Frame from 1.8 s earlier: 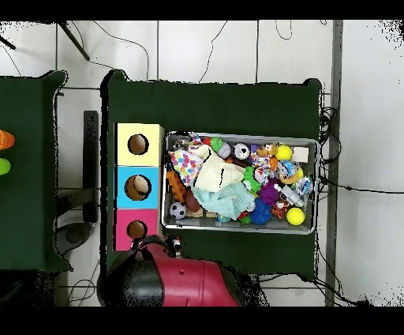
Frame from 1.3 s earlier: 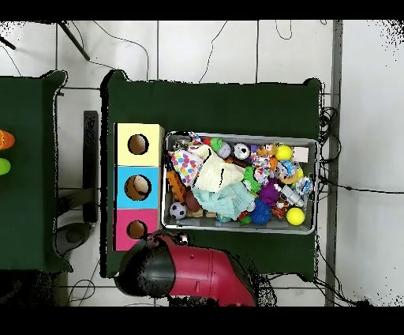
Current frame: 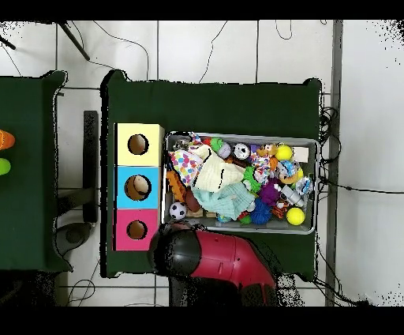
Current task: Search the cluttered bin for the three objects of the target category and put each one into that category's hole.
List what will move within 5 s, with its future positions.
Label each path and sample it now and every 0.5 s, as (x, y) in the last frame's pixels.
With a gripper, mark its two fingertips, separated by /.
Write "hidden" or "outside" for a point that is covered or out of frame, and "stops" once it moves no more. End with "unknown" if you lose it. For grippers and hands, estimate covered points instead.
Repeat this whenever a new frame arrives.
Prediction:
gripper: (178, 229)/(192, 229) (178, 227)/(193, 227) (195, 215)/(209, 215) (212, 205)/(225, 206) (218, 202)/(231, 203) (218, 203)/(231, 203) (217, 201)/(230, 201) (228, 196)/(241, 196) (239, 196)/(252, 197) (240, 199)/(253, 199) (248, 188)/(261, 188)

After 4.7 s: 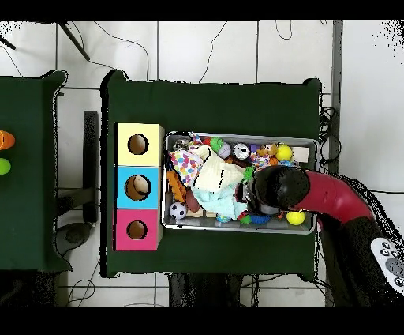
gripper: (243, 195)/(255, 196) (253, 184)/(266, 184) (266, 179)/(279, 180) (277, 176)/(289, 177) (279, 174)/(291, 174) (271, 170)/(284, 170) (270, 160)/(283, 160) (273, 152)/(285, 153) (272, 154)/(284, 155) (279, 162)/(291, 163) (288, 170)/(300, 170)

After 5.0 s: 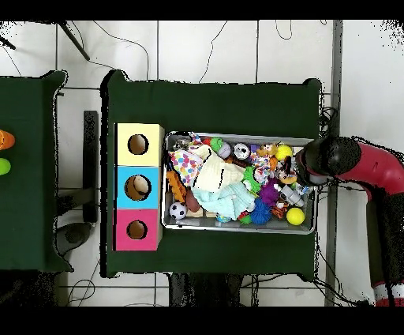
gripper: (288, 169)/(300, 170) (280, 172)/(293, 172) (277, 171)/(289, 171) (277, 171)/(289, 171) (278, 171)/(289, 170) (286, 169)/(286, 169) (285, 169)/(285, 169) (282, 173)/(282, 173) (280, 179)/(280, 179) (278, 182)/(278, 182) (274, 190)/(274, 190)

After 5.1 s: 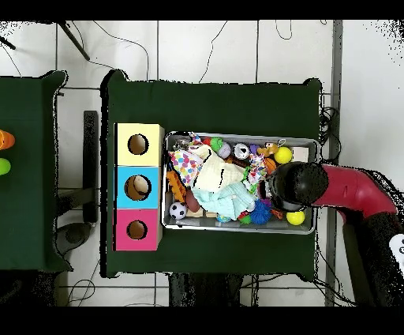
gripper: (272, 191)/(272, 191) (257, 198)/(257, 198) (243, 204)/(243, 204) (236, 211)/(236, 211) (224, 218)/(224, 218) (206, 221)/(206, 221) (196, 219)/(196, 219) (189, 223)/(189, 223) (176, 233)/(176, 233) (166, 237)/(166, 237) (158, 238)/(158, 238)

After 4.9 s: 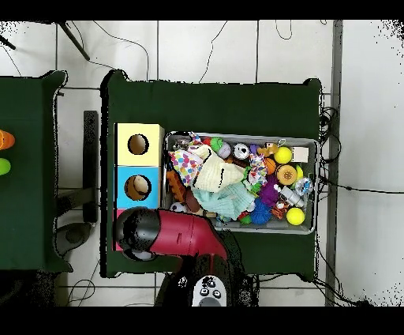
gripper: (159, 238)/(159, 238) (157, 238)/(157, 238) (155, 239)/(155, 239) (157, 238)/(157, 238) (155, 242)/(155, 242) (154, 246)/(154, 246) (151, 235)/(151, 235) (139, 231)/(139, 231) (131, 231)/(131, 231) (133, 228)/(133, 228) (134, 224)/(134, 224)

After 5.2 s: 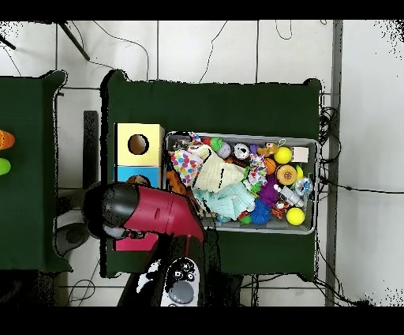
gripper: (135, 221)/(135, 221) (139, 211)/(139, 211) (140, 213)/(140, 213) (138, 206)/(138, 206) (138, 195)/(138, 195) (140, 191)/(140, 191) (137, 192)/(137, 192) (125, 191)/(125, 191) (128, 187)/(128, 187) (141, 186)/(141, 186) (150, 187)/(150, 187)

